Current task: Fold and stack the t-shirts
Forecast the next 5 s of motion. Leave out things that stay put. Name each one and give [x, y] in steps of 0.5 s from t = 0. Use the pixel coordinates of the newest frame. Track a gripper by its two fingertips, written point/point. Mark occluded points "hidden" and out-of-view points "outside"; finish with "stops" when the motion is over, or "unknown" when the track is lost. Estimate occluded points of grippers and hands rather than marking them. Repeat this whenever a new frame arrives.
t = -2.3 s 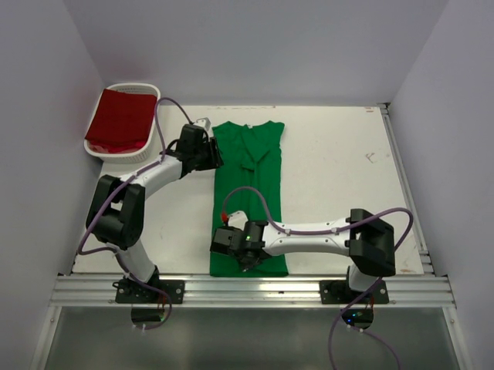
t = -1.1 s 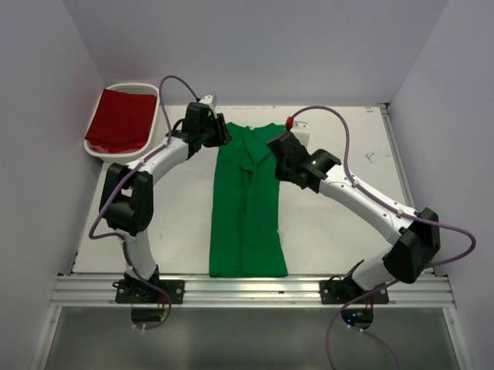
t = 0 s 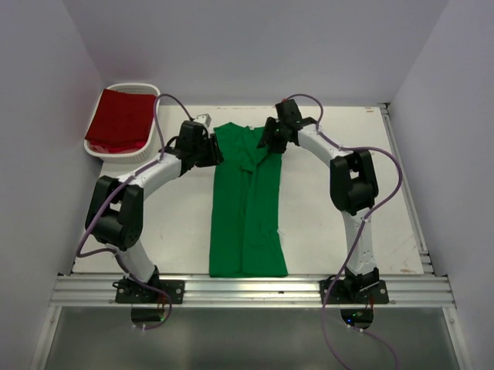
robot's left gripper: [215, 161]/[223, 159] [214, 161]/[223, 160] [213, 162]/[222, 160] [213, 162]/[222, 160] [212, 163]/[221, 161] [212, 163]/[221, 161] [213, 157]/[224, 155] [234, 123]/[235, 123] [225, 138]/[225, 138] [224, 136]/[224, 136] [224, 129]/[224, 129]
robot's right gripper: [259, 146]/[268, 150] [264, 152]/[273, 155] [264, 152]/[268, 153] [263, 151]/[263, 151] [244, 142]/[244, 142] [228, 160]/[234, 161] [240, 152]/[254, 151] [271, 115]/[271, 115] [276, 129]/[276, 129] [280, 136]/[280, 136] [290, 132]/[290, 132]

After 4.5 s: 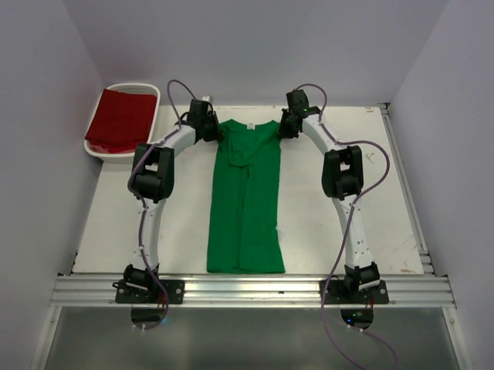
green t-shirt: [245, 197] [244, 194] [243, 190] [243, 190] [243, 190] [244, 190] [245, 190] [244, 198] [243, 199] [242, 194] [241, 188]
robot's left gripper: [224, 136]/[224, 136] [224, 129]/[224, 129] [219, 133]/[225, 131] [198, 169]/[212, 164] [202, 229]/[216, 227] [202, 254]/[216, 251] [216, 254]/[216, 254] [219, 259]/[219, 259] [224, 278]/[224, 278] [214, 253]/[214, 253] [212, 220]/[212, 220]
robot's right gripper: [280, 136]/[280, 136] [291, 132]/[291, 132] [279, 133]/[289, 136] [271, 163]/[284, 165] [268, 227]/[280, 226] [273, 248]/[284, 248] [266, 254]/[277, 255] [272, 260]/[272, 260] [281, 265]/[281, 265] [281, 249]/[281, 249] [277, 224]/[277, 224]

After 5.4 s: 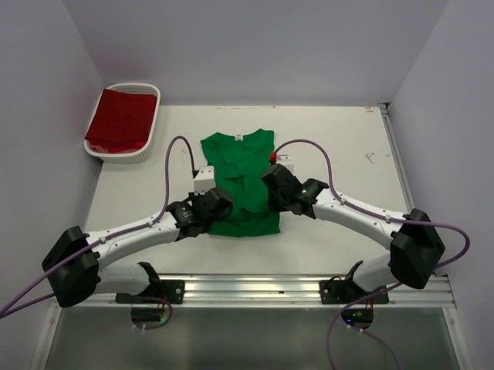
green t-shirt: [241, 184] [240, 177] [240, 177] [240, 177] [240, 177] [241, 177] stops
robot's left gripper: [211, 205]/[211, 205] [204, 175]/[215, 173] [190, 166]/[215, 160] [224, 191]/[224, 191] [235, 199]/[235, 199] [238, 187]/[238, 187] [238, 177]/[238, 177] [232, 144]/[232, 144] [237, 160]/[237, 160] [239, 193]/[239, 193] [239, 197]/[239, 197]
robot's right gripper: [273, 203]/[273, 203] [261, 166]/[272, 167] [278, 166]/[282, 166] [258, 184]/[258, 184] [255, 195]/[255, 195] [256, 198]/[256, 198] [257, 199]/[257, 199] [257, 199]/[257, 199] [257, 199]/[257, 199] [259, 198]/[259, 198] [254, 188]/[254, 188]

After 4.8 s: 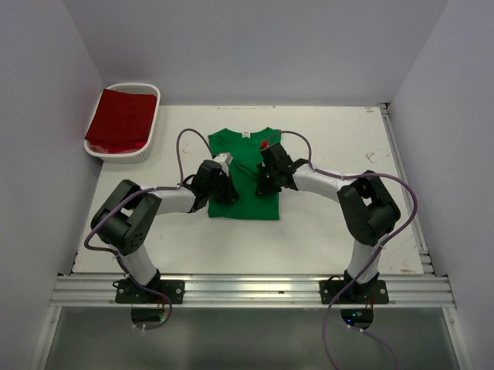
green t-shirt: [245, 175] [244, 175] [243, 176] [243, 176] [243, 176] [243, 176] [243, 176] [243, 176] [247, 177] [249, 194] [249, 199]
robot's left gripper: [239, 197]/[239, 197] [236, 200]/[236, 200] [234, 202]/[234, 202] [223, 185]/[223, 185] [198, 222]/[212, 221] [207, 225]/[221, 225] [204, 220]/[218, 217] [207, 213]/[215, 211] [217, 213]/[217, 213] [213, 231]/[213, 231] [209, 210]/[209, 210]
robot's right gripper: [257, 193]/[257, 193] [254, 182]/[254, 182] [262, 163]/[262, 163] [279, 165]/[279, 165] [280, 210]/[295, 211] [272, 216]/[286, 218] [272, 216]/[283, 218] [271, 215]/[279, 217] [278, 220]/[278, 220] [281, 225]/[281, 225] [287, 217]/[287, 217]

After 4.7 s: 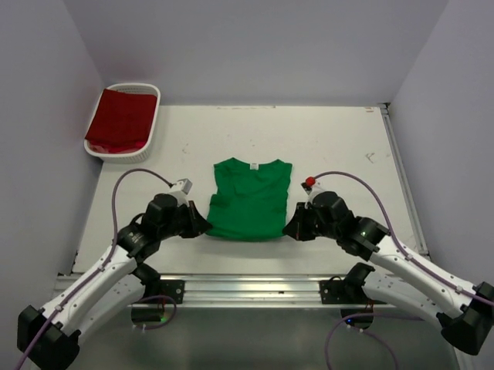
green t-shirt: [250, 201] [248, 197] [248, 182] [250, 161] [252, 159] [252, 159] [253, 160] [254, 161] [262, 161] [302, 155] [338, 151]
robot's left gripper: [211, 226]/[211, 226] [213, 201]/[213, 201] [215, 162]/[215, 162] [221, 134]/[238, 131] [216, 126]/[236, 123] [238, 145]/[238, 145] [241, 169]/[241, 169] [244, 175]/[244, 175] [245, 176]/[245, 176] [228, 156]/[235, 156] [219, 165]/[227, 164]
robot's right gripper: [284, 230]/[284, 230] [289, 199]/[289, 199] [291, 166]/[291, 166] [281, 137]/[298, 141] [289, 149]/[300, 151] [271, 164]/[285, 171] [273, 176]/[289, 184] [273, 166]/[290, 174] [271, 168]/[272, 169] [304, 165]/[304, 165] [357, 161]/[357, 161]

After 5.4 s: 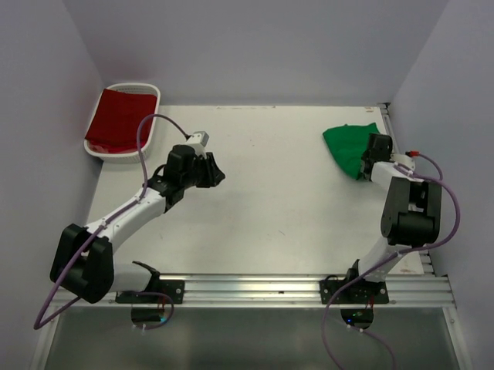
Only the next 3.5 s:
green t-shirt: [354, 149] [358, 133] [360, 126] [368, 128] [367, 121] [367, 125] stops
robot's left gripper: [219, 176]/[225, 176] [219, 178]/[223, 178] [218, 182]/[221, 182] [220, 184]/[222, 184] [221, 184]/[222, 184] [221, 182]/[223, 182] [214, 181]/[224, 181] [206, 181]/[228, 182]
robot's right gripper: [371, 162]/[371, 162] [374, 149]/[374, 150] [373, 137]/[373, 138] [383, 147]/[383, 148] [379, 125]/[379, 126] [374, 119]/[372, 139] [368, 117]/[375, 138] [299, 164]/[319, 168]

